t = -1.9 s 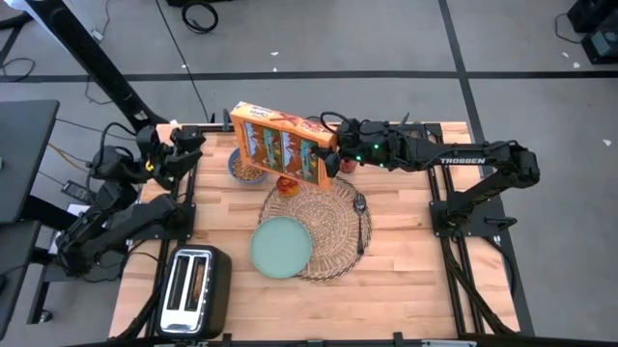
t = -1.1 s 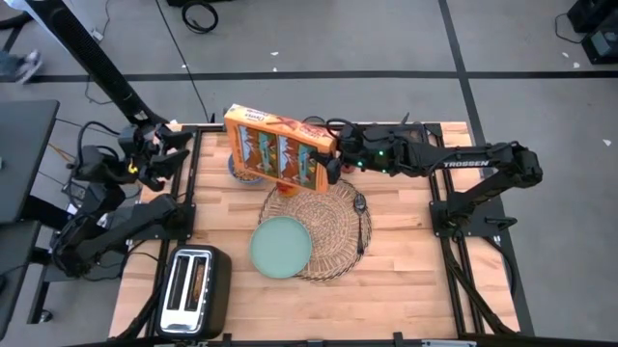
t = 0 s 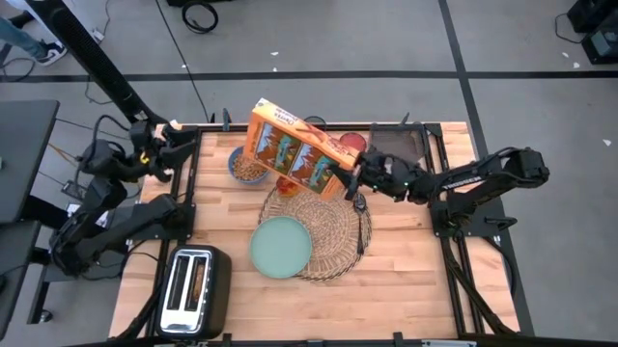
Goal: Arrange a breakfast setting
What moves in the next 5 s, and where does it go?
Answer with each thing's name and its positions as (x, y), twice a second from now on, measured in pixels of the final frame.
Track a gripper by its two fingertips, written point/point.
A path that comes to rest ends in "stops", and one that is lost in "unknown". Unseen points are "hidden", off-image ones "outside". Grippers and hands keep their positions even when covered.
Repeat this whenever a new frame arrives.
orange cereal box: (299, 149) (311, 123) (330, 98) (337, 87) (331, 84) (326, 80) (304, 75) (271, 69) (260, 75) (279, 88) (295, 96)
robot's left gripper: (202, 130)/(199, 142) (215, 118)/(215, 128) (244, 109)/(240, 128) (303, 118)/(299, 146) (309, 126)/(302, 155) (318, 114)/(314, 142) (316, 114)/(313, 137) (285, 94)/(283, 117) (250, 95)/(249, 119) (282, 104)/(281, 127) (281, 104)/(281, 126)
robot's right gripper: (329, 164)/(335, 153) (354, 155)/(357, 142) (398, 141)/(392, 121) (389, 129)/(382, 109) (388, 126)/(385, 106) (375, 129)/(377, 107) (367, 130)/(370, 105) (340, 130)/(347, 97) (364, 106)/(370, 71) (358, 118)/(359, 83) (361, 127)/(356, 94)

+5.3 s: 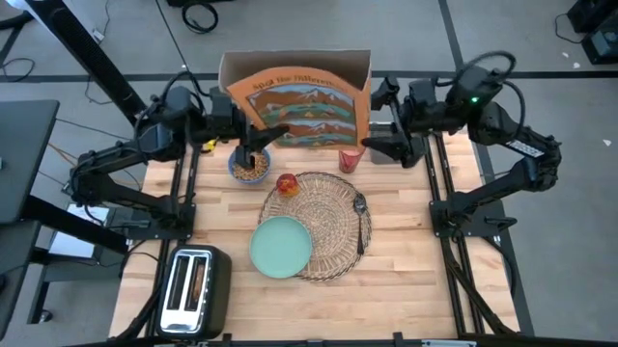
orange cereal box: (300, 99) (310, 93) (313, 100) (320, 117) (342, 168) (378, 244) (411, 283) (419, 298) (418, 301) (414, 298) (411, 294)
robot's left gripper: (286, 103)/(287, 125) (290, 102)/(292, 122) (300, 106)/(302, 126) (274, 117)/(275, 143) (236, 116)/(234, 139) (247, 121)/(243, 140) (269, 132)/(266, 152) (284, 138)/(284, 157) (285, 138)/(285, 157) stops
robot's right gripper: (362, 141)/(351, 107) (351, 132)/(347, 96) (331, 124)/(332, 106) (339, 120)/(341, 110) (355, 176)/(353, 167) (386, 254)/(378, 246) (415, 282)/(405, 277) (423, 288)/(413, 284) (420, 288)/(410, 284) (413, 286)/(402, 279) (419, 288)/(398, 276)

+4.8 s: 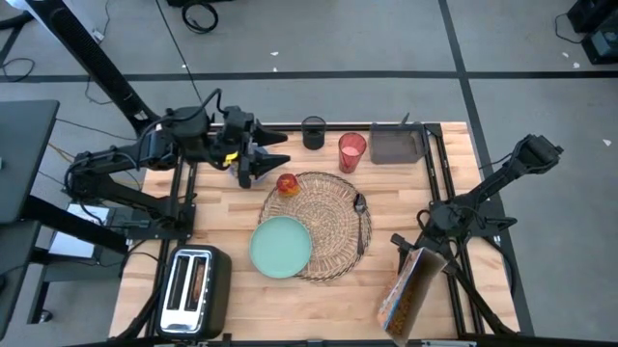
robot's left gripper: (288, 138)/(289, 157) (288, 140)/(289, 159) (289, 144)/(289, 164) (289, 145)/(289, 165) (289, 145)/(289, 164) (292, 141)/(291, 156) (289, 139)/(291, 158) (230, 155)/(244, 170) (236, 171)/(250, 185) (248, 175)/(255, 192) (256, 171)/(260, 185)
robot's right gripper: (416, 287)/(398, 276) (420, 290)/(397, 277) (425, 291)/(401, 279) (436, 286)/(411, 274) (450, 282)/(422, 270) (469, 263)/(438, 245) (433, 198)/(414, 168) (334, 145)/(335, 118) (298, 150)/(306, 134) (305, 151)/(313, 136) (307, 157)/(313, 143)

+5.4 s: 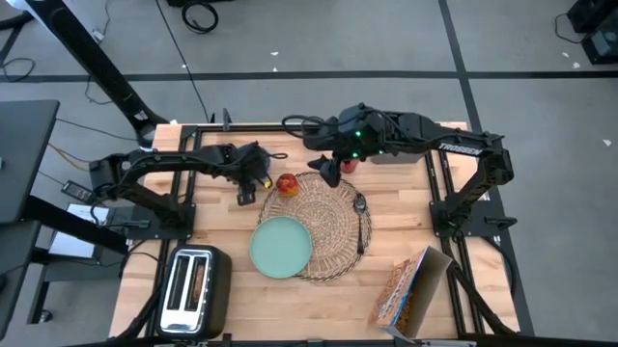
blue bowl of cereal: (249, 164) (252, 163) (251, 163) (260, 161) (289, 174) (321, 196) (324, 207) stops
robot's left gripper: (254, 176)/(255, 188) (255, 182)/(255, 186) (255, 183)/(255, 184) (250, 183)/(250, 183) (285, 203)/(285, 204) (314, 221)/(314, 222) (316, 229)/(315, 231) (317, 223)/(316, 226) (305, 210)/(304, 223) (232, 265)/(239, 272) (190, 281)/(202, 284)
robot's right gripper: (307, 165)/(313, 150) (306, 167)/(312, 152) (327, 155)/(331, 139) (345, 155)/(349, 140) (346, 146)/(352, 130) (345, 145)/(352, 130) (345, 145)/(353, 131) (345, 146)/(353, 130) (342, 148)/(350, 130) (325, 156)/(331, 138) (318, 169)/(321, 150)

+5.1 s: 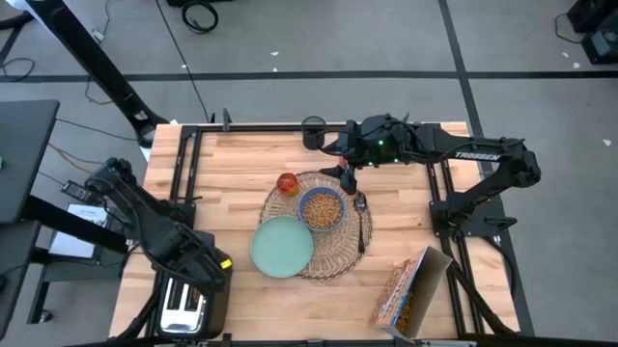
slice of toast: (198, 281) (198, 281) (198, 281) (191, 283) (223, 238) (275, 234) (280, 244) stops
robot's left gripper: (192, 280)/(204, 283) (193, 279)/(203, 282) (193, 279)/(198, 280) (187, 277)/(189, 277) (213, 237)/(214, 238) (271, 235)/(272, 235) (274, 240)/(274, 241) (270, 236)/(272, 241) (266, 230)/(269, 239) (291, 211)/(291, 217) (306, 172)/(306, 174)
robot's right gripper: (318, 171)/(321, 152) (320, 177)/(321, 158) (325, 179)/(325, 160) (328, 179)/(328, 159) (332, 190)/(330, 171) (347, 210)/(344, 190) (351, 208)/(351, 189) (350, 196)/(349, 176) (353, 169)/(348, 146) (364, 175)/(359, 162) (373, 163)/(372, 161)

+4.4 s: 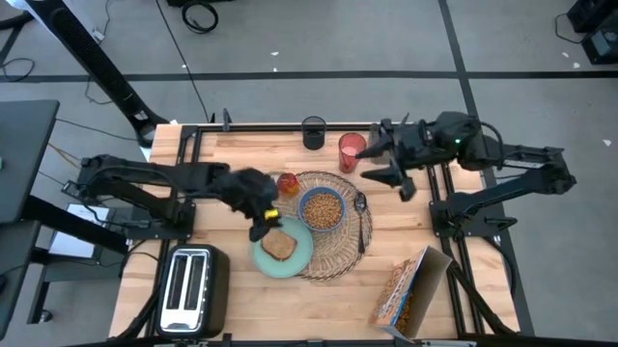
robot's left gripper: (278, 220)/(279, 228) (307, 178)/(307, 178) (292, 167)/(293, 170) (259, 168)/(260, 171) (251, 176)/(251, 179) (241, 182)/(241, 184) (239, 183)/(240, 186) (240, 185)/(241, 187) (240, 189)/(240, 192) stops
robot's right gripper: (356, 175)/(351, 157) (374, 164)/(373, 161) (362, 173)/(361, 170) (379, 174)/(379, 172) (388, 188)/(388, 186) (389, 190)/(388, 188) (384, 197)/(383, 195) stops

